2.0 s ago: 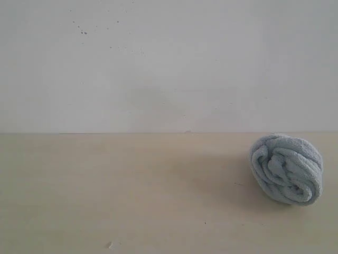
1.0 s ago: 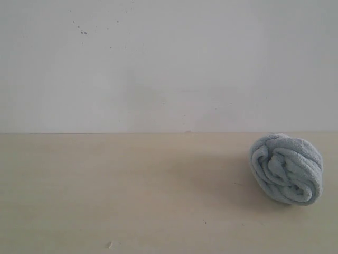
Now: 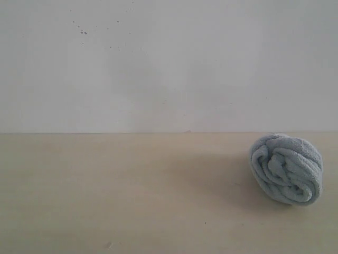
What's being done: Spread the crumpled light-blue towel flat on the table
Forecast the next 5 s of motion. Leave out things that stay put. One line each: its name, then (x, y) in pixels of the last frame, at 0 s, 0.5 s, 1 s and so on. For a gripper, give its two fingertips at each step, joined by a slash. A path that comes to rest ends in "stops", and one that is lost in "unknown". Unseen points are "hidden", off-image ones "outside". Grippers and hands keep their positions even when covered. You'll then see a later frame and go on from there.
light-blue towel: (287, 169) (287, 169) (287, 169) (286, 171) (286, 173) (265, 144) (251, 136) (261, 196) stops
robot's left gripper: outside outside outside (55, 193)/(63, 197) (66, 183)/(80, 186) (73, 186)/(75, 186) (72, 187)/(74, 188) (67, 196)/(69, 197) (73, 206)/(75, 207) (72, 202)/(73, 202) (71, 201)/(73, 202)
robot's right gripper: outside (330, 171)/(330, 171) (305, 172)/(305, 172) (303, 174)/(323, 167) (292, 182)/(303, 179) (254, 117)/(256, 117) (286, 101)/(288, 100) outside (245, 159)/(263, 151) (249, 168)/(261, 155) (249, 185)/(258, 174)

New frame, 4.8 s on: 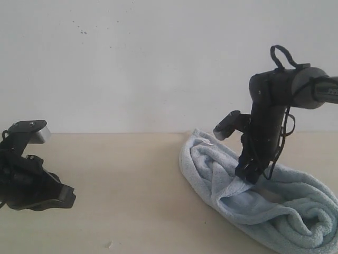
light-blue towel: (261, 196) (261, 197) (264, 197) (260, 201) (252, 195) (249, 199) (249, 200) stops
robot's left gripper: (71, 201)/(73, 202) (71, 202)/(73, 202) (61, 210)/(62, 211) (23, 199)/(25, 200) (9, 194)/(11, 195) (7, 192)/(9, 193) (2, 182)/(4, 182) (66, 180)/(79, 197) (185, 129)/(199, 143) (240, 178)/(250, 195) (229, 178)/(237, 190)
robot's right gripper: (249, 183)/(260, 170) (258, 181)/(258, 180) (326, 109)/(327, 108) outside outside outside outside outside outside (322, 192)/outside (319, 189)/outside

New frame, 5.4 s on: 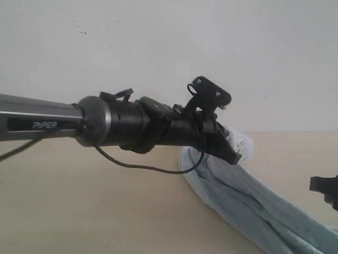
light-blue towel: (252, 202) (231, 215) (221, 218) (214, 220) (214, 220) (217, 220) stops
robot's left gripper: (228, 136)/(229, 137) (153, 155)/(155, 157) (145, 207)/(147, 210) (143, 217)/(145, 219) (144, 219)/(146, 221) (144, 219)/(146, 221) (144, 219)/(146, 222) (145, 220)/(146, 223) (147, 224)/(149, 226) (147, 224)/(149, 226) (129, 196)/(131, 198)
robot's right gripper: (326, 196)/outside outside outside outside outside outside outside outside outside outside outside

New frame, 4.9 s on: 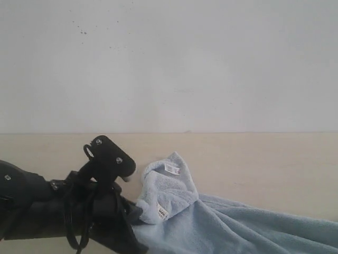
light-blue towel: (219, 221) (215, 222) (212, 222) (209, 223) (209, 223) (209, 223) (208, 223) (206, 223) stops
robot's left gripper: (140, 213)/(141, 215) (104, 229)/(107, 230) (64, 239)/outside (106, 155)/(127, 163) (135, 187)/(139, 190) (138, 210)/(140, 211) (129, 181)/(151, 209) (138, 225)/(142, 236) (128, 180)/(142, 203) (110, 178)/(127, 201) (119, 205)/(131, 224)
robot's right gripper: outside outside (312, 227)/(312, 227) (314, 226)/(314, 227) (314, 226)/(314, 226) (313, 226)/(313, 226) (312, 228)/(312, 228) (313, 226)/(314, 227) (312, 228)/(313, 228) (312, 228)/(312, 228) (308, 221)/(309, 221)

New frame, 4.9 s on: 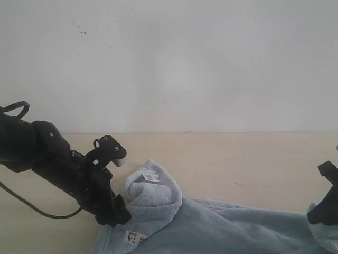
light-blue towel: (204, 223) (204, 223) (204, 223) (204, 223) (205, 223) (200, 220) (193, 200) (191, 197) (188, 194) (187, 205) (189, 215)
robot's left gripper: (114, 198)/(129, 220) (106, 204)/(117, 217) (106, 204)/(118, 214) (106, 211)/(119, 220) (113, 220)/(120, 226) (114, 184)/(116, 186) (61, 103)/(63, 104) outside outside outside (60, 159)/(62, 160)
robot's right gripper: (308, 221)/(309, 221) (308, 221)/(308, 221) (308, 221)/(308, 221) (308, 221)/(308, 221) (308, 221)/(308, 221) (308, 219)/(309, 219) (285, 157)/(285, 158) (306, 17)/(306, 17) outside outside outside

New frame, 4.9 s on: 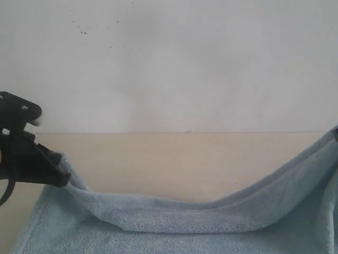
light-blue towel: (187, 216) (193, 210) (187, 220) stops
robot's left gripper: (55, 157)/(57, 158) (55, 139)/(60, 140) (46, 136)/(76, 149) (30, 191)/(32, 192) outside outside outside outside outside outside outside
robot's right gripper: outside (330, 128)/(333, 126) (318, 127)/outside outside outside outside outside outside outside outside outside

